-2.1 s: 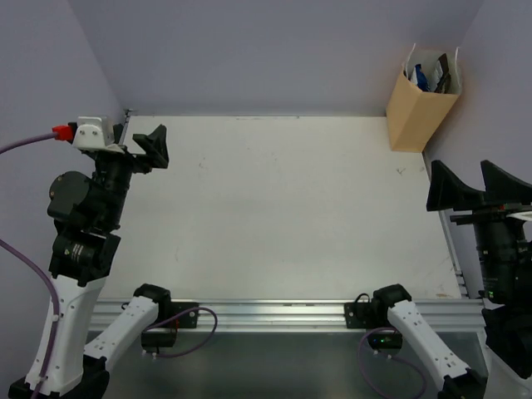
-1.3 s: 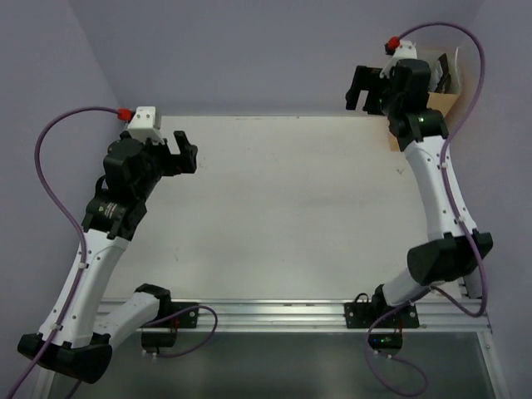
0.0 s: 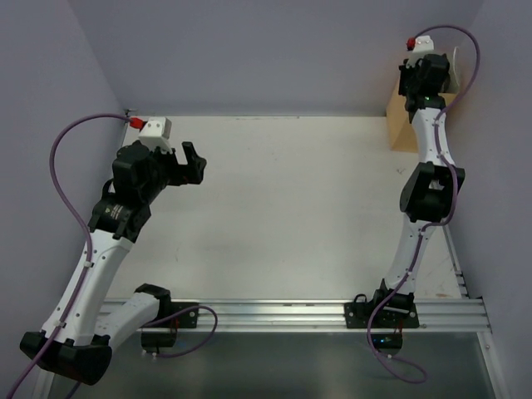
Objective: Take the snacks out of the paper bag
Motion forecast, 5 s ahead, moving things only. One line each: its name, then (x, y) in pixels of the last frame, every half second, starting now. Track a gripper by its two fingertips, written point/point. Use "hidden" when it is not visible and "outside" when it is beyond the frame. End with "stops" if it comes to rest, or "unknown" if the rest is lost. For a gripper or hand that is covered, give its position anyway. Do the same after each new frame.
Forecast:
brown paper bag: (420, 100) (388, 123) (327, 163) (307, 170) (307, 170) (309, 171) (318, 176) (330, 186) (330, 190) (331, 193) (333, 193)
blue and red Burts crisp packet: hidden hidden hidden (299, 162) (299, 162) (302, 163) (315, 170) (336, 183) (335, 192) (335, 195) (331, 190)
brown Kettle chips packet: hidden hidden hidden (316, 153) (316, 153) (317, 154) (326, 158) (341, 168) (340, 173) stops
blue and white crisp packet: hidden hidden hidden (285, 167) (285, 167) (287, 168) (299, 178) (322, 197) (326, 204) stops
robot's left gripper: (174, 159)/(205, 161) (174, 159)/(205, 160) (172, 152)/(203, 154) (174, 152)/(204, 153) (177, 154)/(207, 155) (188, 147)/(216, 148) (282, 123)/(311, 128) (304, 165)/(330, 167) (318, 188)/(337, 188) (314, 192)/(332, 191) (326, 191)/(326, 191)
robot's right gripper: (404, 79)/(404, 79) (362, 103)/(363, 103) (315, 141)/(327, 135) (325, 135)/(352, 127) (335, 151)/(350, 151) (334, 148)/(334, 148) (350, 144)/(350, 144) (355, 157)/(355, 157) (355, 160)/(356, 160) (353, 164)/(354, 164) (354, 164)/(355, 164)

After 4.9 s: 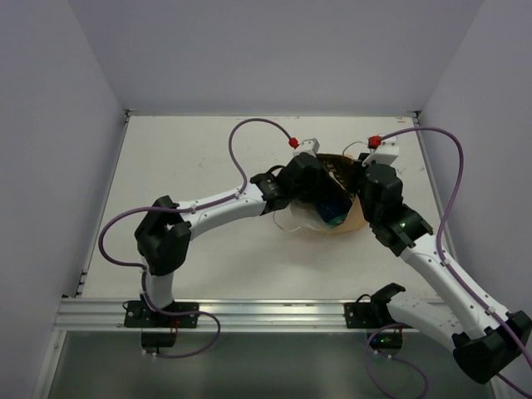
brown paper bag: (332, 195) (336, 186) (339, 183) (336, 186) (334, 190) (331, 194) (328, 200) stops
blue and red Burts crisp packet: (334, 195) (303, 155) (212, 122) (196, 162) (192, 168) stops
brown Kettle chips packet: (341, 177) (348, 166) (355, 168) (348, 170) (339, 170) (333, 175) (335, 191) (333, 186) (331, 186) (326, 185) (324, 184)
blue and white crisp packet: (329, 207) (331, 194) (328, 185) (325, 190) (324, 198) (327, 207) (326, 209) (325, 207) (324, 207) (321, 205) (318, 204)
purple Fox's candy packet: hidden (345, 191) (345, 183) (339, 187) (336, 192) (337, 198) (336, 205) (334, 204) (334, 204) hidden hidden
teal candy packet: (338, 216) (349, 207) (350, 203) (349, 206) (349, 210) (345, 214) (337, 218) (335, 216) (334, 217) hidden hidden
robot's left gripper: (327, 192)/(327, 192) (287, 146)/(287, 146) (204, 122)/(204, 122) (187, 167)/(208, 158) (280, 161)/(301, 162) (311, 205)/(331, 207) (297, 199)/(317, 199) (303, 188)/(319, 187) (307, 197)/(321, 195) (295, 187)/(315, 184) (299, 202)/(317, 199)
robot's right gripper: (354, 165)/(354, 165) (368, 164)/(368, 164) (369, 163)/(369, 163) (363, 163)/(363, 163) (356, 162)/(356, 162) (350, 164)/(351, 164) (352, 175)/(352, 175) (351, 177)/(351, 177) (348, 175)/(348, 175) (343, 172)/(344, 172) (340, 171)/(340, 171)

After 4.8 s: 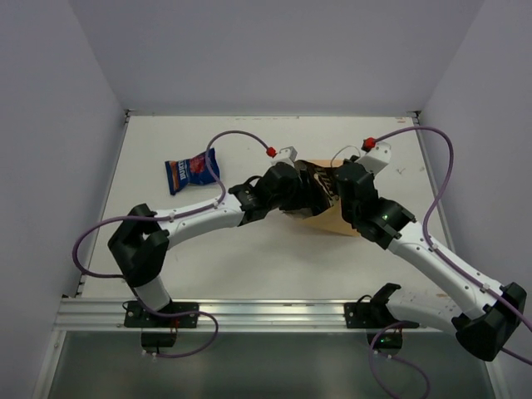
brown paper bag: (325, 199) (325, 199) (324, 199) (326, 196) (342, 183) (343, 183) (339, 184) (330, 194) (321, 195) (319, 194) (318, 198)
brown Kettle chips packet: (324, 184) (323, 184) (323, 184) (320, 176) (269, 131) (252, 119) (277, 139) (285, 145) stops
blue and white crisp packet: (318, 204) (318, 204) (318, 204) (321, 205) (330, 184) (330, 181) (325, 188) (317, 200) (306, 201) (302, 200) (302, 206)
purple Fox's candy packet: hidden hidden hidden hidden (343, 183) (343, 183) (339, 187) (329, 193) hidden hidden hidden
teal candy packet: hidden hidden hidden hidden (352, 202) (353, 202) (353, 205) (343, 214) (321, 215) (316, 214) hidden
robot's left gripper: (301, 200)/(319, 197) (296, 191)/(316, 188) (304, 188)/(321, 184) (311, 168)/(311, 168) (248, 89)/(248, 89) (244, 74)/(244, 74) (235, 162)/(252, 157) (236, 162)/(257, 160) (270, 191)/(289, 191) (266, 195)/(285, 192) (282, 209)/(297, 204)
robot's right gripper: (341, 170)/(341, 171) (341, 172)/(341, 172) (340, 172)/(341, 172) (343, 167)/(344, 167) (364, 168)/(365, 168) (366, 171)/(367, 171) (360, 169)/(360, 169) (338, 172)/(339, 172) (313, 180)/(313, 179) (304, 186)/(305, 186) (305, 189)/(306, 189)

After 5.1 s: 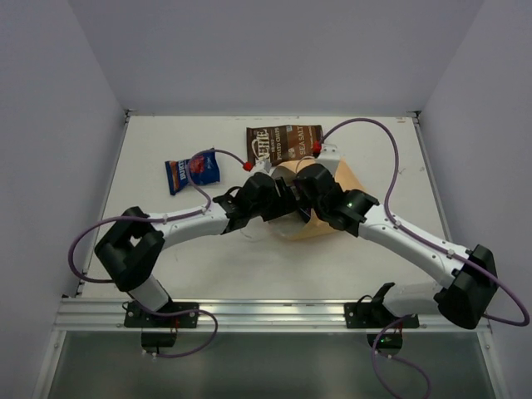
brown paper bag: (318, 199) (316, 204) (322, 203) (345, 202) (352, 202) (349, 203) (339, 204) (336, 206) (340, 204) (346, 201) (338, 201)
blue and red Burts crisp packet: (193, 170) (193, 170) (193, 170) (191, 170) (182, 170) stops
blue and white crisp packet: (303, 208) (302, 210) (297, 205) (265, 182) (208, 158) (214, 161) stops
purple Fox's candy packet: hidden (311, 202) (315, 202) (330, 201) (339, 203) (334, 204) (327, 205) (323, 205) (298, 217) (266, 237) (261, 246)
robot's left gripper: (284, 211)/(299, 206) (290, 204)/(301, 200) (296, 202)/(296, 202) (243, 153)/(243, 153) (219, 197)/(241, 189) (301, 202)/(320, 198) (307, 213)/(325, 209) (319, 205)/(319, 205) (293, 180)/(293, 180) (209, 191)/(216, 189) (263, 215)/(283, 220)
robot's right gripper: (306, 189)/(306, 189) (307, 194)/(308, 194) (309, 193)/(310, 194) (334, 196)/(334, 197) (340, 193)/(341, 193) (335, 195)/(336, 195) (327, 194)/(327, 195) (326, 195)/(327, 196) (333, 193)/(334, 193) (338, 190)/(339, 190) (329, 189)/(330, 189)

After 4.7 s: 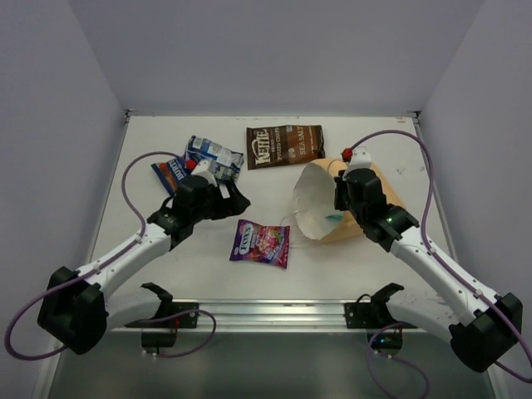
brown paper bag: (346, 201) (331, 201) (318, 204) (314, 209) (311, 211) (325, 204) (341, 194) (341, 183) (333, 167) (347, 158) (370, 159)
purple Fox's candy packet: (260, 244) (262, 248) (263, 252) (264, 258) (264, 261) (262, 256) (259, 250) stops
teal candy packet: (343, 215) (336, 214) (328, 216) (325, 217) (322, 218) (314, 214) (292, 202) (250, 187) (260, 199) (270, 208) (270, 208)
robot's left gripper: (227, 206)/(249, 203) (277, 209)/(296, 221) (309, 209)/(325, 227) (314, 208)/(327, 225) (308, 214)/(319, 228) (313, 221)/(313, 221) (268, 185)/(268, 185) (218, 188)/(235, 190) (201, 167)/(230, 169) (186, 167)/(217, 167) (181, 163)/(213, 162)
robot's right gripper: (336, 189)/(337, 189) (324, 191)/(325, 191) (317, 196)/(317, 196) (313, 198)/(313, 197) (311, 201)/(311, 200) (316, 196)/(317, 196) (344, 180)/(345, 180) (346, 170)/(346, 170) (338, 158)/(339, 158) (377, 134)/(377, 134) (388, 149)/(392, 152)

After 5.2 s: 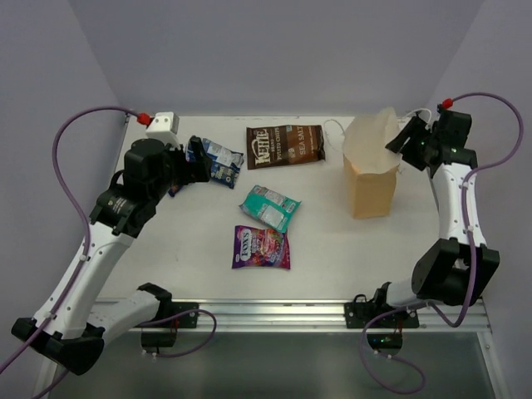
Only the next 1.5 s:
robot's left gripper: (178, 160)/(211, 160) (176, 160)/(209, 160) (153, 138)/(189, 135) (81, 130)/(125, 122)
robot's right gripper: (388, 146)/(404, 157) (398, 143)/(424, 159) (440, 128)/(479, 146) (462, 135)/(516, 141)

